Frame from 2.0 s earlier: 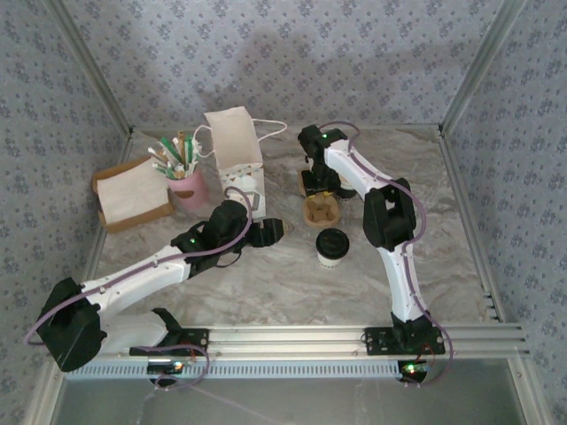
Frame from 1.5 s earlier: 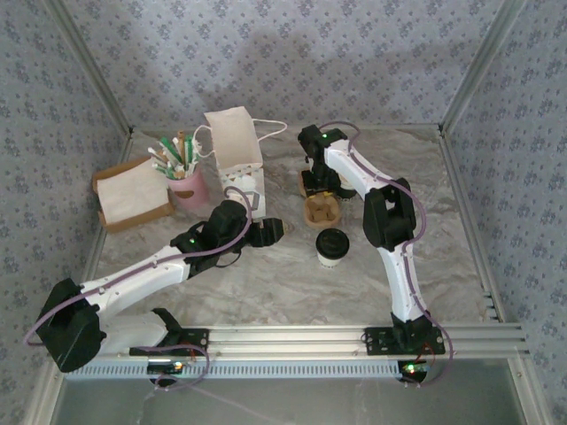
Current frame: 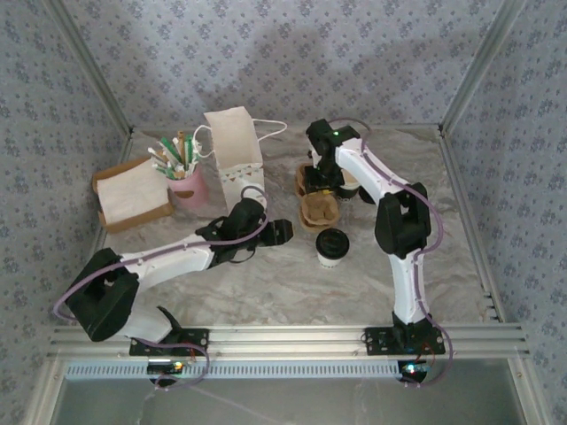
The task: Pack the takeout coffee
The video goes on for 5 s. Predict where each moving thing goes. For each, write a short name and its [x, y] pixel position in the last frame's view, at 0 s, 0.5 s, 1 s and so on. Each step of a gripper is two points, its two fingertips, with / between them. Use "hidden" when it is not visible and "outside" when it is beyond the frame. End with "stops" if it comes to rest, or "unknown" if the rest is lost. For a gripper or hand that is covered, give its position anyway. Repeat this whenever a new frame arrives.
white paper bag: [239, 163] [239, 163] [239, 163] [239, 163] [240, 164] [247, 176] [257, 212] [260, 222] [269, 226] [272, 228] [273, 229]
brown pulp cup carrier: [316, 194] [316, 179] [323, 169] [332, 171] [340, 172] [343, 171] [346, 173] [349, 175] [349, 175] [326, 176] [296, 179]
robot's left gripper: [275, 231]/[291, 229] [249, 201]/[277, 198] [184, 182]/[216, 171] [198, 169]/[223, 161] [208, 164]/[217, 161] [226, 172]/[226, 172] [231, 217]/[231, 217] [235, 233]/[235, 233] [243, 237]/[244, 237] [233, 236]/[259, 230] [183, 210]/[212, 198]
robot's right gripper: [312, 193]/[323, 192] [311, 176]/[321, 176] [320, 167]/[331, 168] [331, 171]/[342, 172] [334, 171]/[345, 173] [338, 170]/[349, 171] [341, 173]/[352, 174] [345, 176]/[356, 177] [345, 174]/[356, 175] [340, 173]/[350, 175] [298, 175]/[308, 176]

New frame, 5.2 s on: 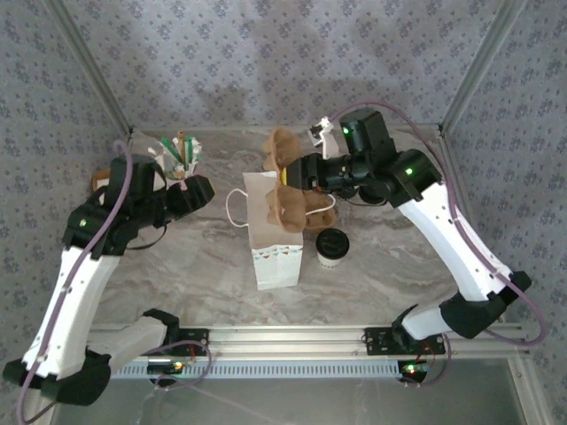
white paper bag: [274, 229] [274, 229] [274, 230] [275, 230] [278, 227] [281, 224] [280, 229] [279, 234] [281, 238] [282, 243] [283, 245]
brown pulp cup carrier: [284, 180] [279, 191] [276, 199] [276, 205] [278, 207] [280, 209] [280, 213] [278, 218] [279, 225] [280, 231] [281, 237]
robot's left gripper: [184, 204]/[210, 190] [203, 199]/[223, 185] [204, 203]/[224, 189] [206, 203]/[225, 189] [207, 203]/[225, 189] [209, 203]/[227, 190] [206, 221]/[224, 208] [209, 242]/[225, 229] stops
robot's right gripper: [284, 179]/[293, 181] [274, 188]/[284, 189] [270, 196]/[280, 198] [271, 202]/[281, 205] [274, 203]/[284, 207] [276, 207]/[286, 210] [272, 214]/[285, 215] [270, 217]/[283, 216] [272, 227]/[285, 224] [273, 232]/[286, 228] [273, 240]/[285, 236]

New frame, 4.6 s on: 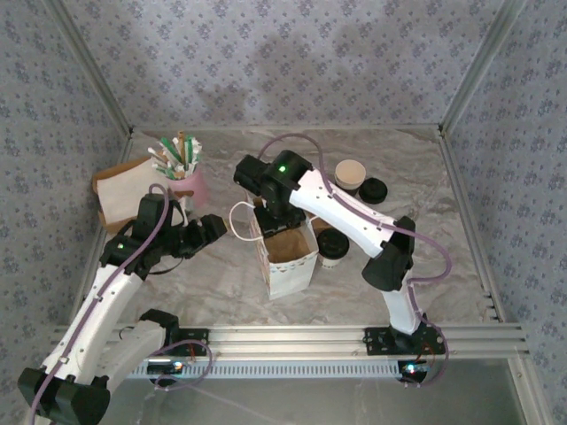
brown pulp cup carrier: [280, 233] [281, 238] [282, 243] [281, 246] [280, 247] stops
robot's left gripper: [209, 241]/[226, 228] [209, 240]/[226, 227] [209, 235]/[226, 223] [209, 235]/[226, 223] [208, 235]/[225, 222] [208, 235]/[225, 222] [207, 233]/[224, 220] [201, 229]/[219, 215] [196, 233]/[215, 220] [194, 250]/[209, 239] [213, 263]/[225, 253]
robot's right gripper: [273, 234]/[286, 229] [272, 241]/[285, 236] [274, 247]/[286, 242] [274, 250]/[286, 246] [274, 254]/[287, 248] [272, 255]/[289, 248] [265, 245]/[288, 236] [259, 233]/[288, 223] [256, 221]/[285, 213] [305, 206]/[329, 204] [350, 238]/[363, 241]

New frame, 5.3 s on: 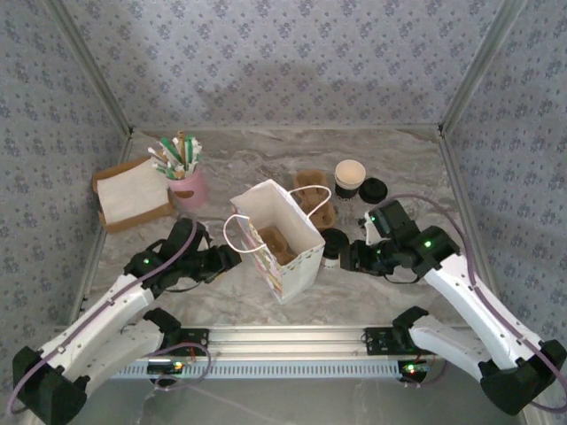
white paper bag: [279, 240] [276, 238] [272, 235] [268, 232] stops
brown pulp cup carrier: [279, 251] [277, 251] [273, 249] [268, 246] stops
robot's left gripper: [227, 268]/[240, 259] [226, 251]/[238, 241] [220, 236]/[231, 225] [209, 234]/[223, 221] [193, 247]/[216, 230] [184, 254]/[208, 240] stops
robot's right gripper: [342, 264]/[353, 266] [318, 267]/[330, 268] [305, 268]/[316, 269] [314, 259]/[333, 258] [327, 248]/[361, 245] [327, 235]/[362, 231] [320, 238]/[348, 235] [319, 241]/[347, 237] stops

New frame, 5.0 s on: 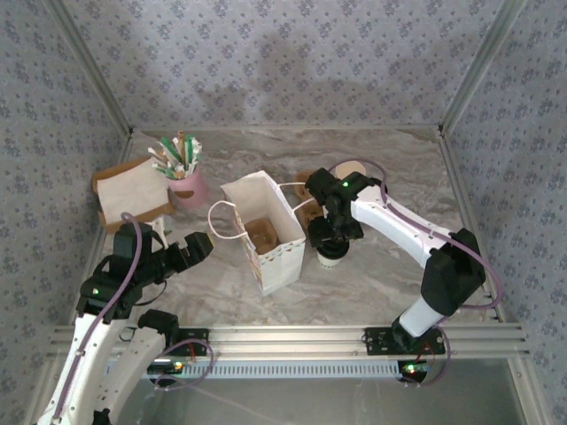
white coffee cup with black lid: [332, 247] [334, 247] [335, 248] [350, 242] [363, 220] [339, 205] [308, 205] [286, 209] [268, 214] [269, 225] [276, 236]
robot's left gripper: [185, 256]/[210, 241] [186, 257]/[210, 242] [187, 255]/[211, 241] [184, 250]/[206, 236] [175, 233]/[195, 223] [183, 208]/[205, 202] [191, 159]/[213, 151] [203, 156]/[221, 152] [217, 167]/[233, 164] [224, 184]/[240, 181] [237, 194]/[252, 192]
robot's right gripper: [320, 243]/[346, 239] [320, 244]/[346, 239] [321, 243]/[345, 239] [337, 243]/[362, 239] [361, 216]/[388, 213] [345, 204]/[370, 198] [305, 206]/[329, 196] [278, 208]/[302, 197] [262, 213]/[286, 202] [260, 225]/[282, 213] [268, 236]/[289, 224]

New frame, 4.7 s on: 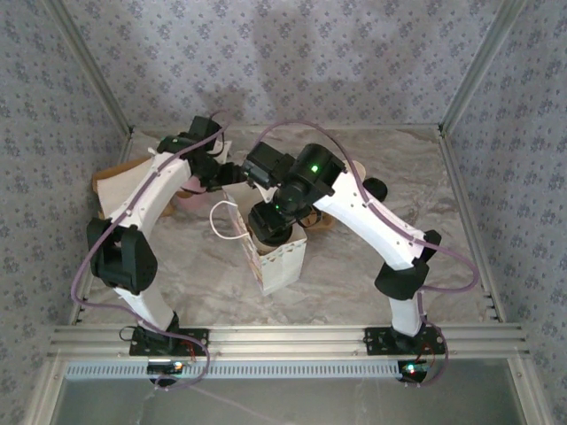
white paper bag: [268, 232] [275, 242] [273, 242] [272, 243] [271, 243] [272, 244] [274, 244] [275, 244] [275, 244] stops
white coffee cup with black lid: [271, 229] [279, 241] [279, 244] [278, 247] [278, 250] [279, 251] [279, 251] [280, 252] [280, 253] [282, 254] [285, 256]
robot's left gripper: [228, 188]/[244, 186] [240, 197]/[255, 195] [220, 191]/[237, 187] [190, 189]/[217, 181] [169, 210]/[200, 203] [176, 235]/[201, 233] [190, 247]/[208, 245] [199, 247]/[215, 244] [206, 249]/[221, 246] stops
robot's right gripper: [263, 230]/[285, 218] [271, 241]/[292, 228] [272, 247]/[293, 234] [269, 250]/[289, 237] [268, 251]/[288, 238] [268, 252]/[288, 239] [270, 254]/[290, 240] [270, 255]/[289, 242] [271, 258]/[289, 244] [275, 261]/[293, 247] [279, 262]/[297, 249]

